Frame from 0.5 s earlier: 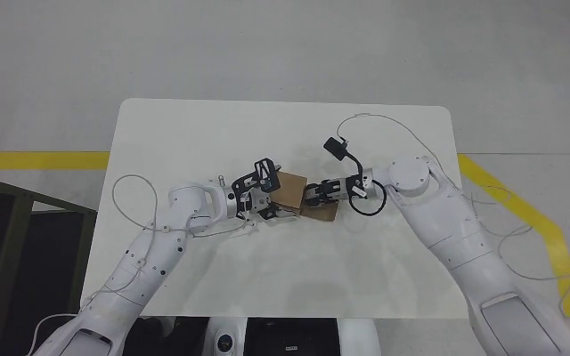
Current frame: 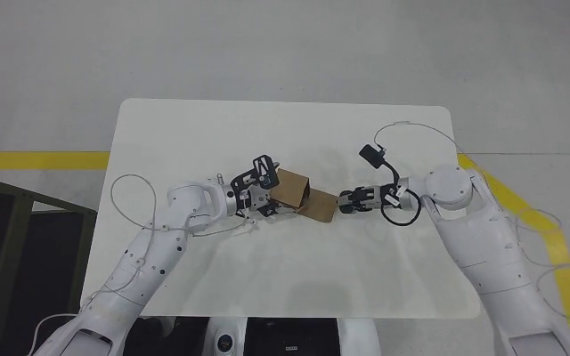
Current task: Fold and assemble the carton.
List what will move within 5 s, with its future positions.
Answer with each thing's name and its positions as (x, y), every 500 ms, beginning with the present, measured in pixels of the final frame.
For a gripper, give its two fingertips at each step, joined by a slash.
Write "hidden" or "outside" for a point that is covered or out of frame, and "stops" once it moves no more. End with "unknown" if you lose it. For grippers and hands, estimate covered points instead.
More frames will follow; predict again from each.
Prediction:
brown cardboard carton: (299, 196) (299, 196) (299, 196) (298, 195) (295, 195) (288, 193) stops
robot's right gripper: (335, 202)/(336, 202) (330, 214)/(337, 217) (320, 210)/(328, 215) (312, 201)/(318, 205) (305, 195)/(313, 200) (296, 190)/(305, 196) (298, 188)/(304, 195) (299, 191)/(303, 197) (301, 194)/(306, 200) (306, 198)/(311, 203) (303, 200)/(309, 204)

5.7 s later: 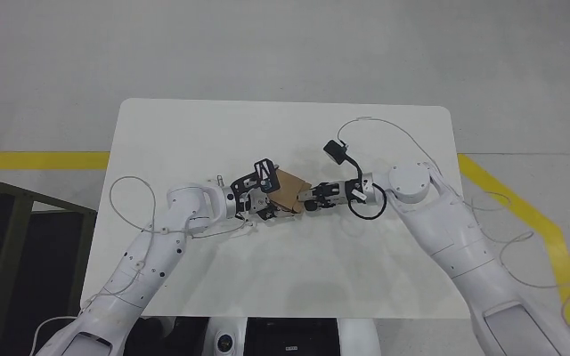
robot's left gripper: (277, 167)/(293, 217) (276, 168)/(292, 217) (276, 168)/(292, 218) (277, 168)/(293, 218) (277, 168)/(294, 217) (276, 168)/(293, 217) (276, 168)/(292, 217) (276, 168)/(292, 218) (277, 167)/(293, 217) (272, 165)/(290, 214) (250, 161)/(270, 209)
robot's right gripper: (296, 196)/(303, 200) (299, 196)/(304, 200) (302, 197)/(306, 201) (302, 198)/(305, 201) (299, 197)/(303, 200) (298, 195)/(303, 198) (303, 198)/(306, 200) (305, 204)/(306, 204) (298, 201)/(298, 201) (299, 198)/(299, 198) (313, 189)/(314, 190)

